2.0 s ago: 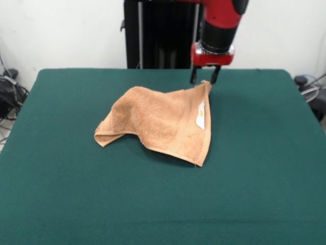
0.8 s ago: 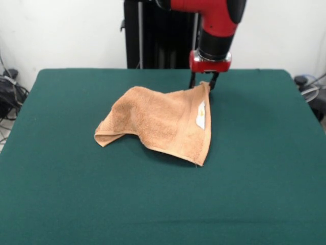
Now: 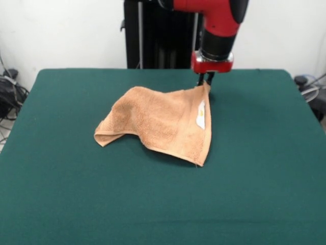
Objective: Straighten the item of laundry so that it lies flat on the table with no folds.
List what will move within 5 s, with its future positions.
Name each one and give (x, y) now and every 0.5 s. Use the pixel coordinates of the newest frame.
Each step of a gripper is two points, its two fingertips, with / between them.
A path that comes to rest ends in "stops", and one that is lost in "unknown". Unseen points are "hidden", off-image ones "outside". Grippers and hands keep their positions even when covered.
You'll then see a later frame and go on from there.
orange towel: (161, 121) (162, 122) (164, 122) (167, 123) (183, 125) (209, 128) (231, 133) (241, 129) (245, 119) (258, 105) (268, 96)
gripper: (204, 89)/(203, 89) (210, 88)/(210, 88) (224, 82)/(224, 82) (231, 85)/(231, 85) (252, 100)/(252, 100) (283, 115)/(283, 115) (312, 126)/(312, 126) (310, 97)/(310, 97) (302, 78)/(302, 78) (310, 40)/(310, 40) (317, 14)/(317, 14)

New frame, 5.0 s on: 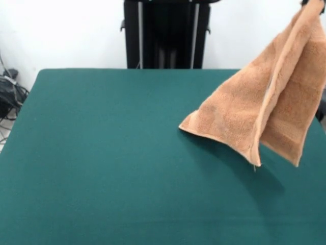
orange towel: (268, 96) (265, 93) (259, 100) (230, 97) (208, 103) (205, 108) (204, 109) (189, 113) (184, 116) (182, 117) (187, 121)
gripper: (317, 13)/(317, 13) (306, 9)/(306, 9) (282, 16)/(282, 16) (244, 20)/(244, 20) (221, 30)/(221, 30) (225, 37)/(224, 37) (216, 39)/(216, 39) (189, 43)/(189, 43) (177, 50)/(177, 50) (169, 52)/(168, 52) (162, 63)/(162, 63)

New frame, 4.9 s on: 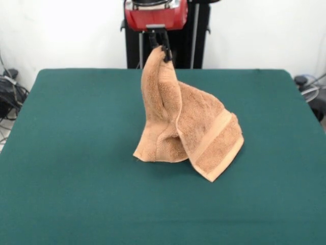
orange towel: (187, 121) (187, 123) (183, 120) (163, 110) (156, 108) (128, 101) (84, 92) (62, 78) (105, 86) (133, 92) (135, 97)
gripper: (165, 60)/(164, 60) (159, 67)/(159, 67) (150, 65)/(149, 65) (134, 50)/(133, 50) (130, 49)/(130, 49) (109, 36)/(109, 36) (69, 21)/(69, 21) (64, 5)/(64, 5) (134, 24)/(134, 24) (181, 52)/(181, 52) (185, 59)/(184, 59)

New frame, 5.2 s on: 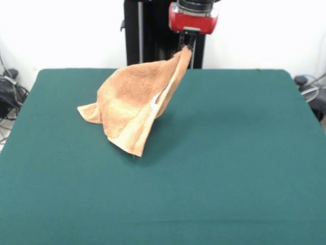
orange towel: (136, 99) (143, 112) stops
gripper: (186, 57)/(186, 57) (196, 57)/(179, 55) (197, 55)/(181, 52) (183, 56)/(167, 52) (176, 48)/(159, 44) (175, 53)/(158, 49) (173, 69)/(155, 66) (172, 85)/(154, 82) (171, 94)/(153, 91) stops

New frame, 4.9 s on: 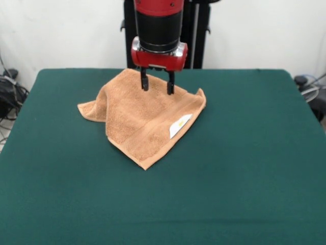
gripper: (168, 93)/(150, 90) (171, 97)/(152, 95) (170, 98)/(151, 96) (169, 101)/(150, 99) (166, 102)/(147, 100) (173, 104)/(153, 102) (187, 118)/(167, 116) (198, 135)/(178, 134) (199, 144)/(180, 143) (191, 144)/(171, 143) (182, 142)/(163, 141)

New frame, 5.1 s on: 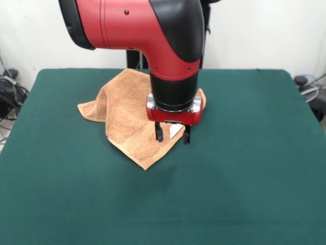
orange towel: (144, 113) (144, 113) (144, 113) (144, 114) (144, 114) (145, 114) (146, 115) (147, 115) (152, 119) (164, 125) (173, 129)
gripper: (183, 143)/(164, 141) (188, 143)/(169, 142) (192, 138)/(174, 137) (188, 131)/(170, 131) (190, 131)/(173, 131) (190, 132)/(174, 131) (178, 132)/(178, 132) (179, 132)/(179, 132) (192, 131)/(192, 131) (216, 129)/(216, 129) (240, 131)/(240, 131)

